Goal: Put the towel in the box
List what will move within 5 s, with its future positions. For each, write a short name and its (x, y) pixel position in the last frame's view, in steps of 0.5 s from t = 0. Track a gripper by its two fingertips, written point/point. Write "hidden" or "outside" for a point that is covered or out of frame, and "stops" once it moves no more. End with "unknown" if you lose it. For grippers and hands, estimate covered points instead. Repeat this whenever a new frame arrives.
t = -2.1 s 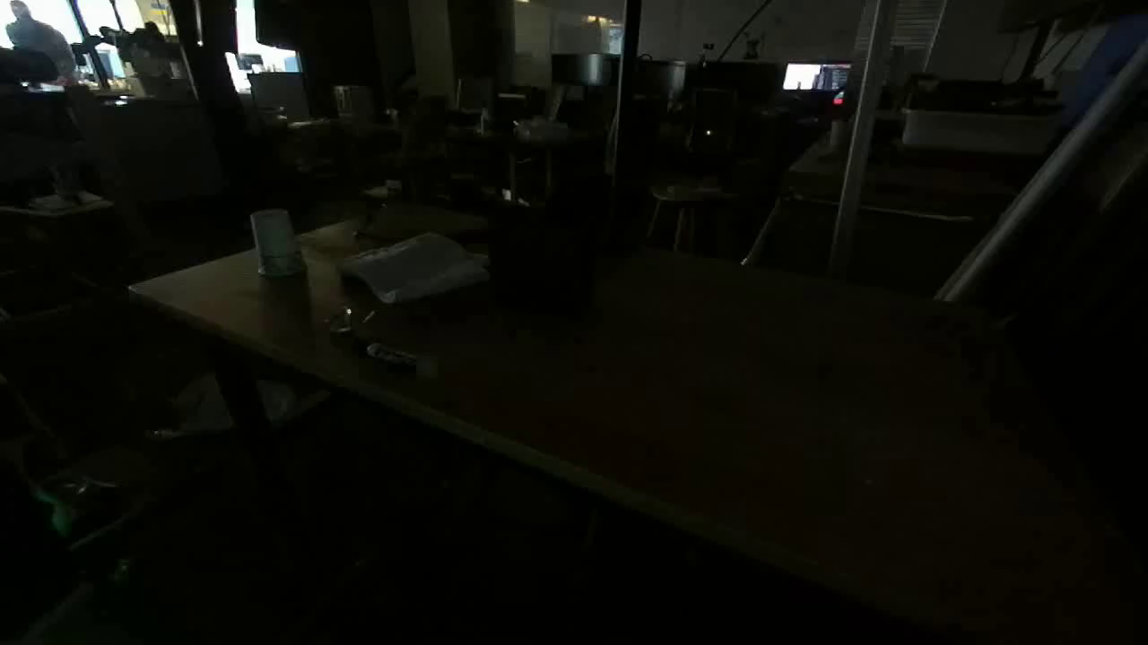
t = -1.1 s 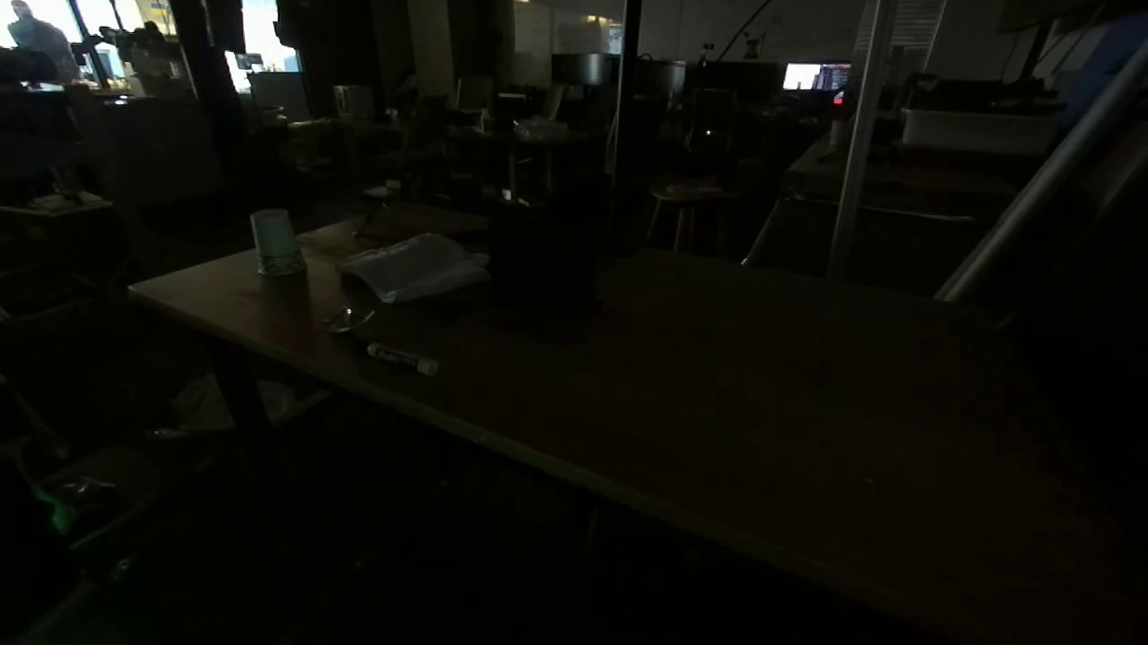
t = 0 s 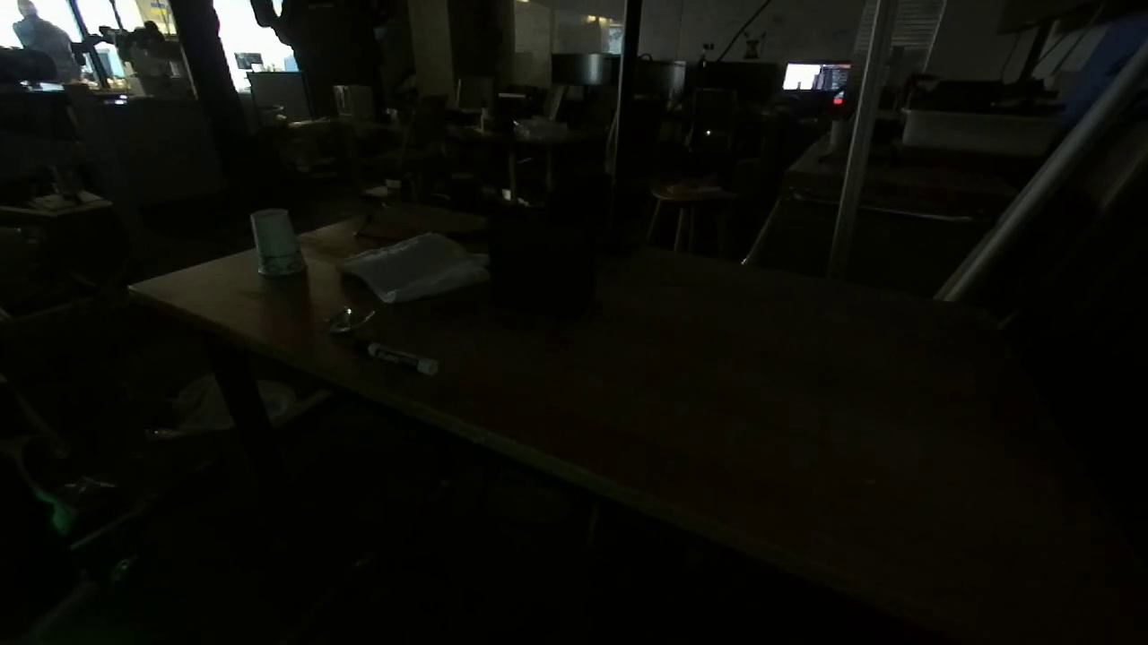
white towel: (414, 267) (414, 267) (414, 268) (414, 270) (402, 263) (388, 255) (375, 247) (443, 210) (511, 172) (535, 198) (535, 216)
black robot gripper: (312, 116)/(371, 111) (326, 157)/(386, 151) (358, 215)/(418, 210) (382, 260)/(438, 260) (381, 252)/(422, 252) (378, 240)/(403, 240) (375, 228)/(384, 228) (443, 188)/(452, 188) (511, 149)/(520, 149) (531, 182)/(541, 182) (528, 214)/(537, 214)

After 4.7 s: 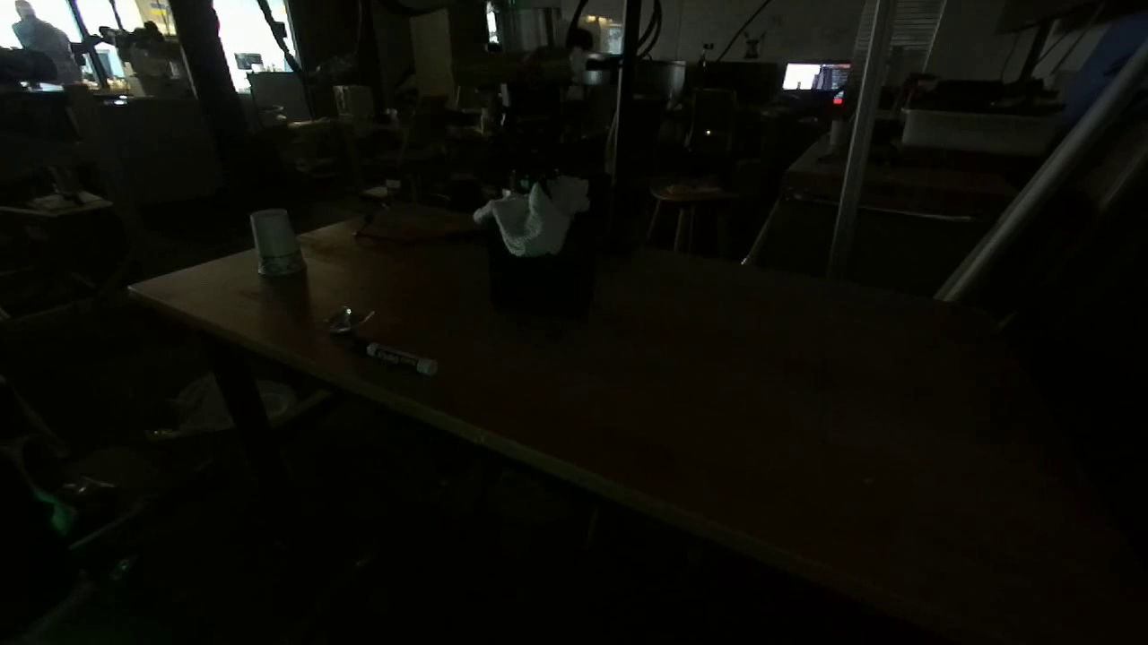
black box: (542, 260) (539, 262) (524, 265) (520, 267) stops
black robot gripper: (529, 204)/(538, 204) (526, 223)/(535, 223) (509, 238)/(522, 238) (494, 214)/(532, 215) (479, 190)/(542, 192) (472, 139)/(537, 141) (503, 180)/(525, 180) (508, 197)/(521, 197) (508, 208)/(517, 208) (508, 226)/(517, 226) (506, 231)/(515, 231)

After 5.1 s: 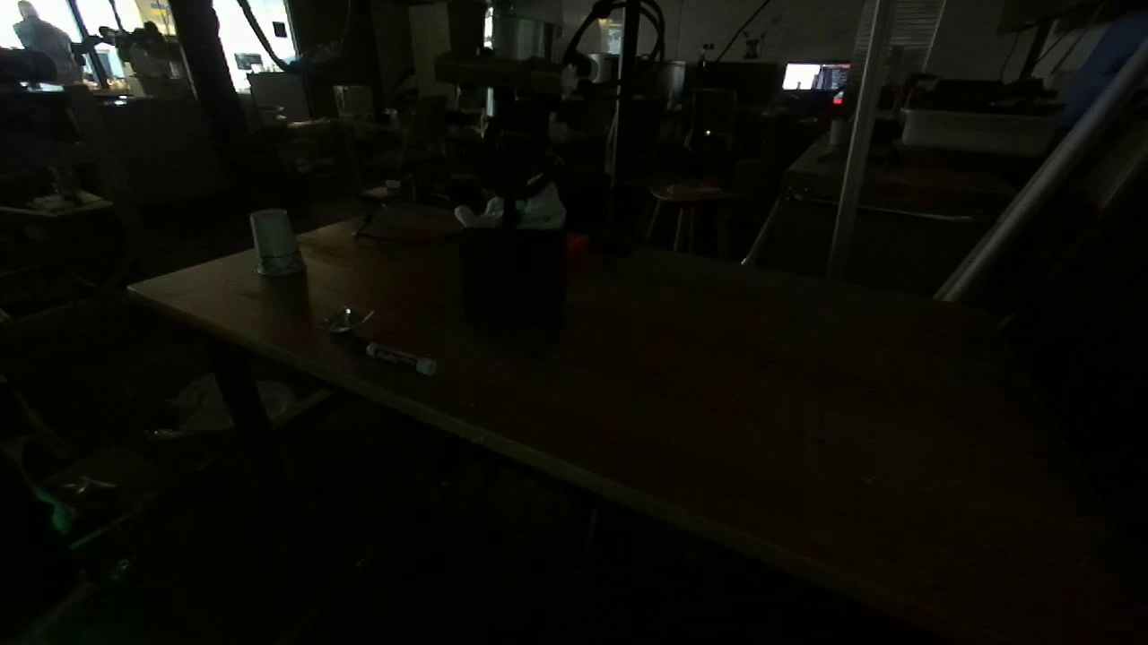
white towel: (517, 220) (515, 227) (514, 234) hidden hidden (495, 256) (495, 256) (495, 256) hidden hidden hidden
black box: (513, 269) (513, 269) (513, 269) (510, 269) (490, 272) stops
black robot gripper: (506, 231)/(515, 231) (506, 237)/(515, 237) (506, 243)/(515, 243) (491, 270)/(500, 270) (468, 278)/(477, 279) (482, 237)/(491, 237) (490, 163)/(499, 163) (484, 185)/(493, 185) (483, 207)/(491, 207) (483, 227)/(491, 227) (481, 247)/(490, 247)

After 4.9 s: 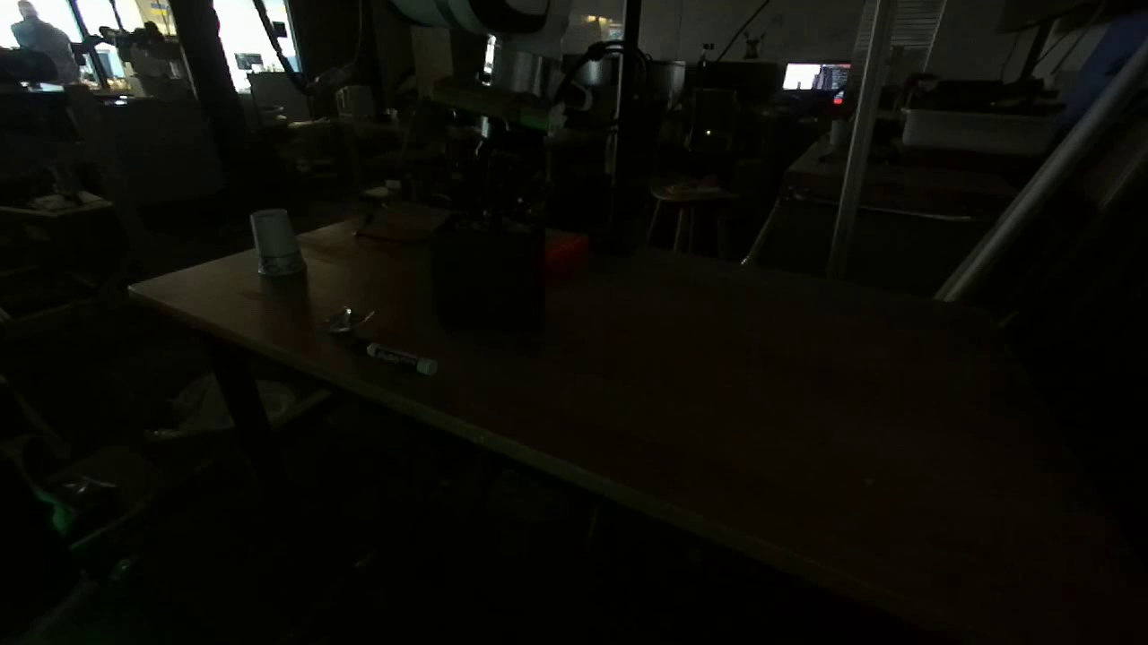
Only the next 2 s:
black robot gripper: (483, 245)/(491, 245) (474, 258)/(483, 258) (465, 270)/(474, 271) (458, 278)/(467, 280) (469, 227)/(478, 229)

